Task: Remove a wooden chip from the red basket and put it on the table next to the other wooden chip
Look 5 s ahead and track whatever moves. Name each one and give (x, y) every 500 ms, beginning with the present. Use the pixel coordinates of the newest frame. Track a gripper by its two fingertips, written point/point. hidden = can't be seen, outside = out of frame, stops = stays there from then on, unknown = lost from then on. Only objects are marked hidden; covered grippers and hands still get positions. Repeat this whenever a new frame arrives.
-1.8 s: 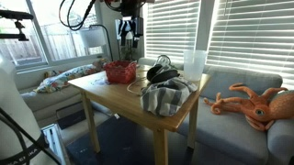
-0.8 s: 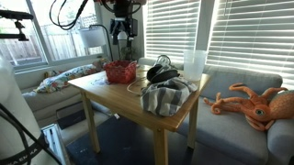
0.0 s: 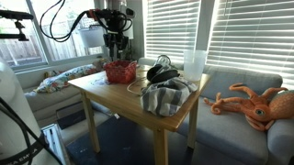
small wooden chip: hidden hidden hidden hidden hidden hidden hidden hidden (119, 49) (116, 44) (115, 44)
gripper: (119, 58)/(112, 57) (122, 63)/(116, 62) (126, 67)/(121, 66) (127, 70)/(123, 70) (129, 70)/(125, 70) (130, 70)/(126, 69) (128, 70)/(127, 69) (124, 61)/(122, 61) (119, 48)/(117, 48) (116, 44)/(114, 44) (116, 44)/(115, 44)

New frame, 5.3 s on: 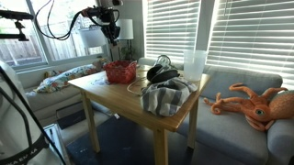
small wooden chip: (115, 45) (117, 52) (123, 58) hidden hidden hidden hidden hidden hidden hidden (129, 58)
gripper: (116, 45)/(114, 45) (118, 53)/(116, 53) (123, 59)/(121, 59) (126, 62)/(125, 61) (128, 64)/(126, 63) (128, 65)/(126, 64) (128, 65)/(127, 65) (128, 65)/(127, 65) (129, 65)/(126, 65) (129, 62)/(127, 61) (129, 55)/(126, 55)

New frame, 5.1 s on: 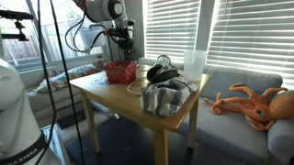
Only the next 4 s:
gripper: (129, 55)/(126, 55) (130, 59)/(130, 59) (129, 65)/(129, 65) (129, 66)/(129, 66) (129, 66)/(129, 66) (129, 66)/(129, 66) (131, 64)/(130, 64) (127, 49)/(124, 49) (118, 36)/(109, 38)

